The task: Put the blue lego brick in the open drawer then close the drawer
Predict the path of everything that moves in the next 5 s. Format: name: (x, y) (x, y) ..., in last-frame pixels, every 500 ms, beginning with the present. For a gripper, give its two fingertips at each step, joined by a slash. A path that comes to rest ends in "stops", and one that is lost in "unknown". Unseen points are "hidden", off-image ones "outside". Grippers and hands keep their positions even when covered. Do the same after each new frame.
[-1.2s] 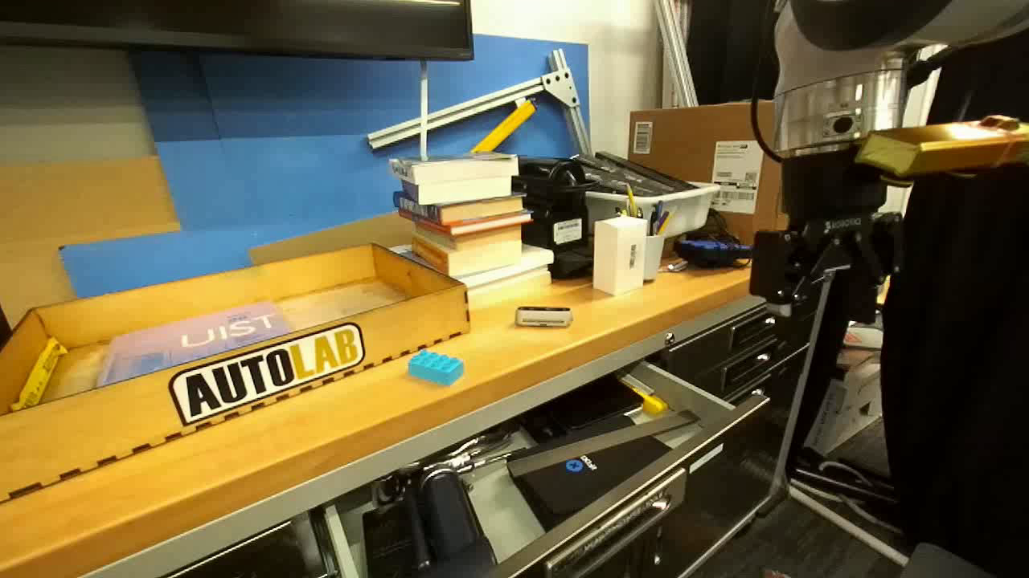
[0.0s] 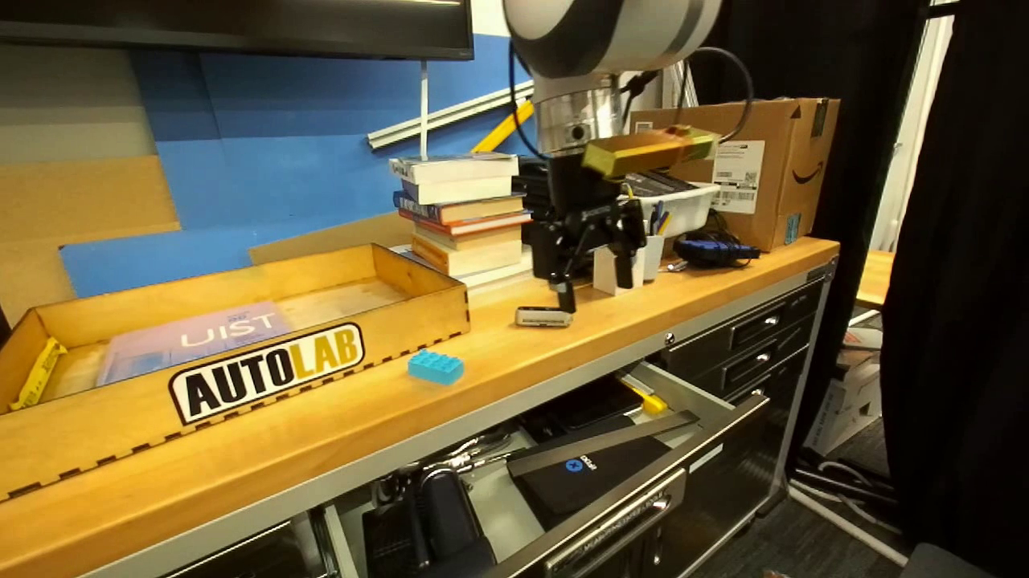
blue lego brick: (436, 368) (436, 368) (436, 368) (447, 369) (508, 389) (572, 432) (578, 459) (575, 461) (574, 461) (570, 455) (541, 430)
black-fronted metal drawer: (550, 487) (550, 487) (550, 487) (550, 487) (550, 487) (550, 487) (550, 487) (550, 487) (550, 487) (544, 482) (518, 467)
gripper: (624, 289)/(572, 312) (513, 342)/(460, 369) (467, 354)/(410, 381) (443, 364)/(413, 378) (524, 381)/(504, 395) (569, 434)/(550, 448) (603, 443)/(557, 471) (685, 443)/(621, 471) (710, 490)/(649, 525) (714, 554)/outside (667, 516)/(604, 550)

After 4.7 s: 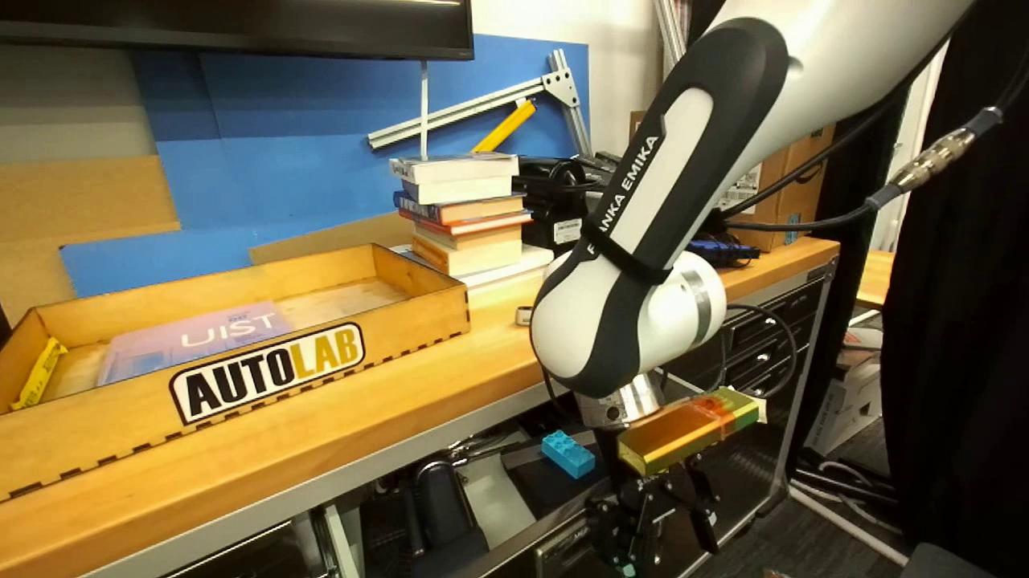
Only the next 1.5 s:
blue lego brick: (568, 453) (535, 425) hidden hidden
black-fronted metal drawer: (542, 480) (507, 461) (486, 448) (486, 448)
gripper: (708, 554)/outside (643, 491)/(582, 522) (608, 456)/(548, 478) (629, 417)/(565, 430)

